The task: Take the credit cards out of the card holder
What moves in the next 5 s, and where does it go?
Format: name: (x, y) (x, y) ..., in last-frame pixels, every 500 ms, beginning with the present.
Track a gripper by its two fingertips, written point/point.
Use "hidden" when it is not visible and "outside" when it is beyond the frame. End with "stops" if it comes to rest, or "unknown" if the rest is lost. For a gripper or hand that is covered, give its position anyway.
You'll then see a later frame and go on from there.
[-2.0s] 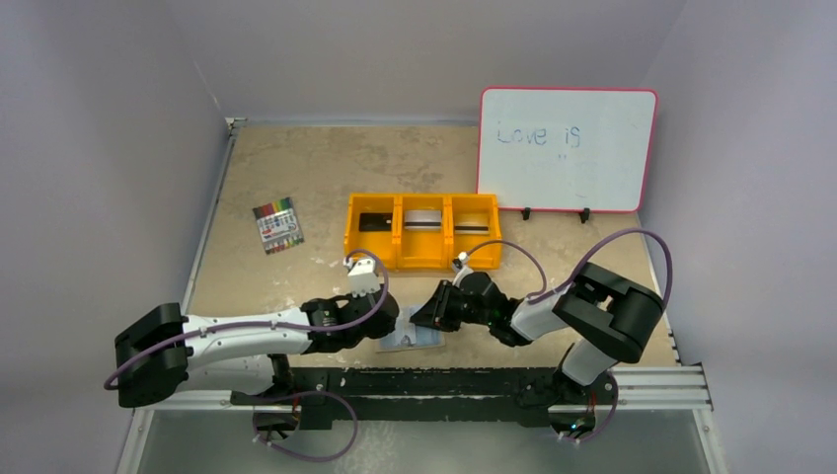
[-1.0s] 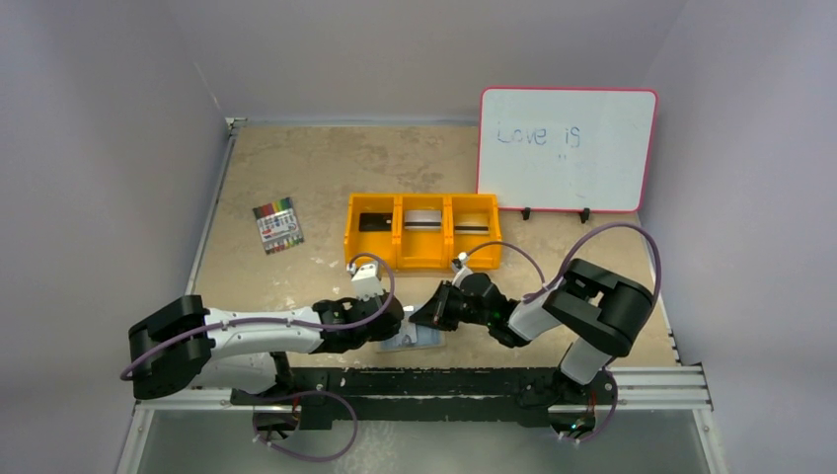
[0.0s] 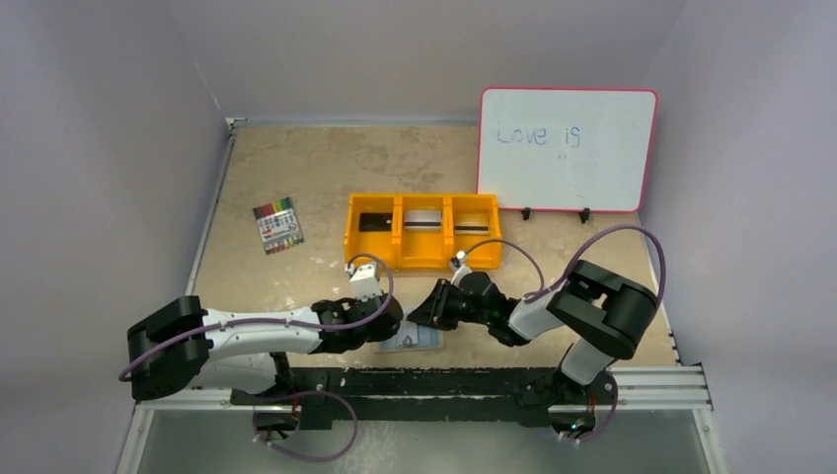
first silver credit card: (415, 326) (415, 326) (415, 326) (415, 326) (415, 326) (412, 324) (412, 323) (413, 322) (432, 303) (450, 285) hidden
robot's left gripper: (390, 323)/(392, 323) (389, 323)/(392, 323) (389, 323)/(392, 323) (389, 323)/(392, 323) (389, 324)/(391, 323) (389, 324)/(391, 323) (389, 324)/(391, 323) (388, 324)/(390, 323) (385, 316)/(390, 315) (364, 308)/(385, 303) (344, 303)/(371, 295)
robot's right gripper: (407, 317)/(411, 319) (409, 313)/(417, 316) (409, 316)/(415, 318) (408, 320)/(413, 321) (410, 319)/(410, 319) (407, 317)/(407, 317) (404, 316)/(406, 317) (407, 317)/(407, 317) (433, 289)/(433, 289) (457, 280)/(457, 280) (459, 266)/(459, 266)

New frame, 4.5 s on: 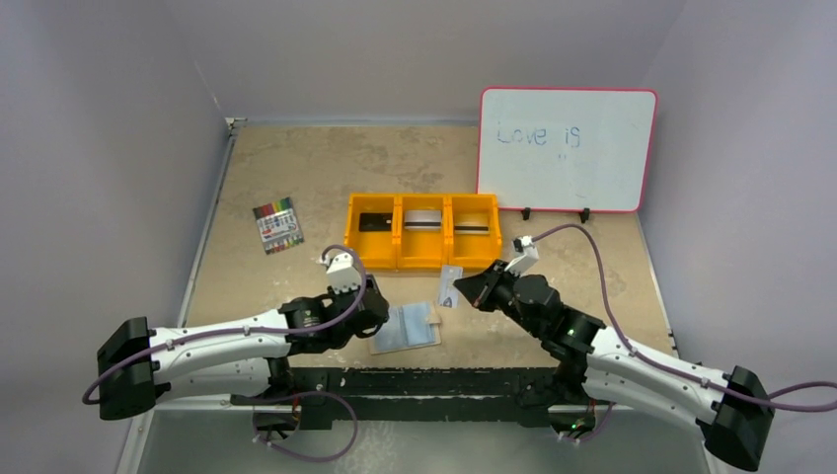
first silver credit card: (450, 285) hidden hidden hidden hidden hidden hidden hidden hidden (422, 225) (422, 224)
robot's left gripper: (368, 307)/(386, 303) (346, 302)/(372, 294) (344, 302)/(374, 292) (338, 303)/(368, 293) (325, 306)/(355, 294) (320, 305)/(349, 293) (319, 305)/(348, 293) (319, 305)/(348, 293) (322, 306)/(351, 293) (328, 306)/(357, 294) (329, 308)/(358, 296)
robot's right gripper: (455, 282)/(455, 282) (461, 269)/(461, 269) (428, 230)/(428, 230) (417, 222)/(417, 222) (420, 216)/(420, 216) (420, 212)/(420, 212) (419, 212)/(419, 212) (417, 216)/(417, 212) (416, 211)/(417, 203) (417, 192)/(419, 190) (414, 234)/(415, 234)

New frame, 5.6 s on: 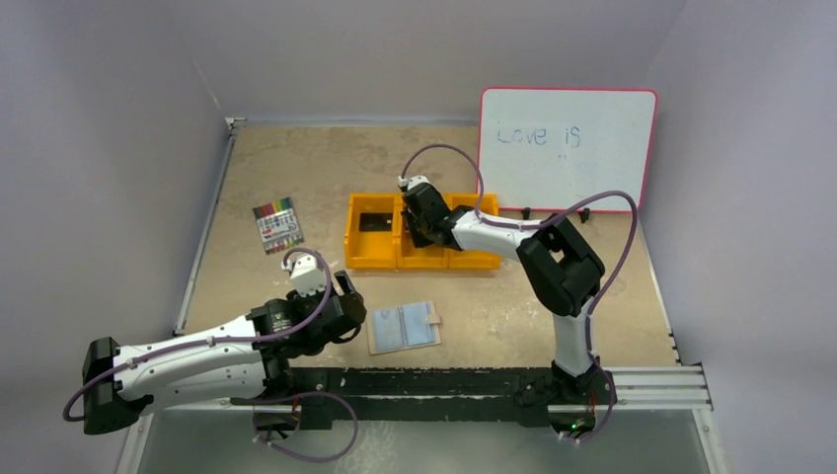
robot's left gripper: (330, 309)/(360, 297) (330, 308)/(360, 296) (333, 308)/(362, 296) (334, 306)/(362, 292) (317, 312)/(343, 294) (302, 314)/(328, 292) (300, 315)/(325, 291) (300, 314)/(325, 291) (300, 313)/(325, 290) (303, 312)/(327, 289) (318, 307)/(344, 288)
robot's right gripper: (417, 237)/(418, 236) (425, 227)/(426, 226) (418, 224)/(429, 221) (401, 306)/(412, 302) (380, 327)/(398, 320) (373, 337)/(396, 328) (375, 335)/(397, 327) (379, 334)/(403, 324) (383, 331)/(401, 324) (388, 331)/(399, 327) (395, 320)/(405, 319)

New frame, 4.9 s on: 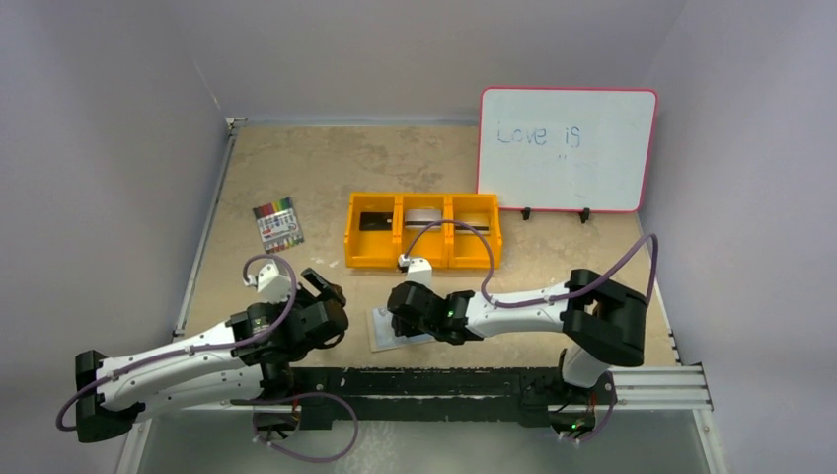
robot's left gripper: (313, 309)/(338, 288) (342, 306)/(372, 293) (355, 309)/(386, 299) (354, 309)/(385, 299) (352, 310)/(380, 301) (366, 319)/(386, 314) (375, 323)/(385, 320) stops
robot's right gripper: (394, 322)/(403, 320) (406, 319)/(418, 318) (429, 318)/(442, 319) (429, 306)/(443, 308) (398, 317)/(405, 317) (397, 320)/(404, 321) (399, 321)/(405, 321) (406, 321)/(408, 321) (407, 320)/(407, 320) (406, 320)/(406, 320) (412, 319)/(412, 319)

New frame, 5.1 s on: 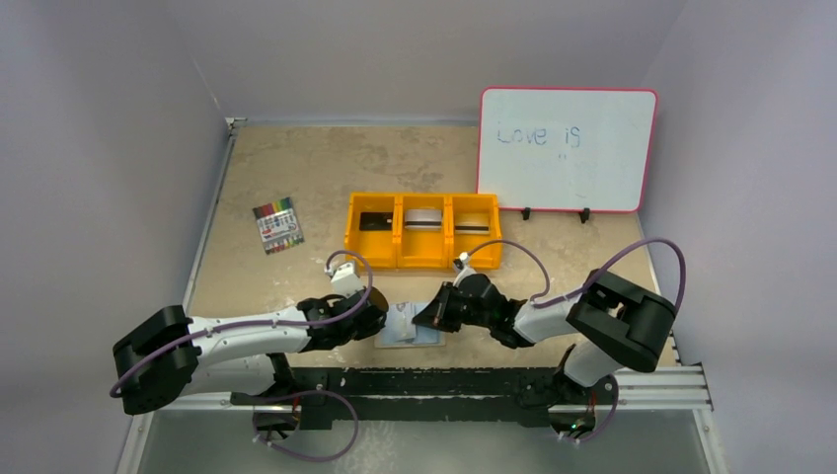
second silver credit card: (404, 321) (399, 322) (396, 320) (396, 321) (398, 323) (401, 323) (401, 322) (404, 318) (423, 298) (427, 285) (418, 303)
robot's left gripper: (378, 321)/(380, 320) (376, 321)/(379, 320) (375, 321)/(377, 321) (367, 318)/(369, 317) (383, 310)/(388, 309) (386, 320)/(388, 319) (386, 320)/(388, 319) (386, 320)/(388, 319) (378, 320)/(381, 319) (375, 293)/(387, 290) (382, 277)/(395, 280)
robot's right gripper: (413, 319)/(413, 319) (404, 320)/(406, 321) (401, 314)/(401, 314) (406, 317)/(406, 317) (406, 317)/(406, 317) (410, 315)/(410, 315) (409, 315)/(410, 316) (406, 316)/(406, 316) (428, 296)/(428, 296) (431, 283)/(431, 283) (420, 301)/(420, 301)

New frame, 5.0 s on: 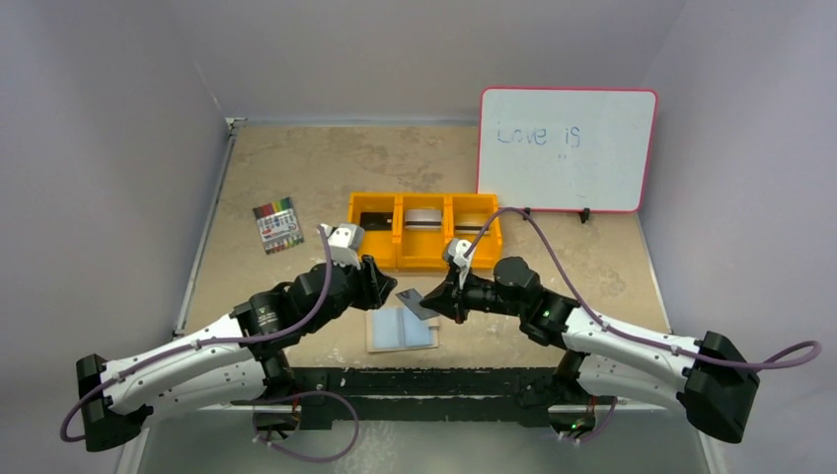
second silver credit card: (417, 304) (428, 267) hidden hidden hidden hidden hidden hidden (424, 224) stops
robot's left gripper: (382, 277)/(395, 280) (363, 269)/(378, 271) (352, 277)/(376, 277) (335, 282)/(360, 280) (329, 282)/(354, 279) (326, 282)/(351, 277) (324, 282)/(350, 277) (325, 283)/(351, 278) (328, 291)/(354, 285) (336, 300)/(362, 294) (333, 299)/(359, 292)
robot's right gripper: (420, 301)/(420, 301) (431, 252)/(431, 252) (428, 223)/(428, 223) (418, 215)/(418, 215) (422, 216)/(422, 216) (423, 214)/(423, 214) (424, 212)/(424, 209) (421, 216)/(422, 208) (422, 208)/(426, 198) (414, 226)/(416, 225) (416, 236)/(417, 236)

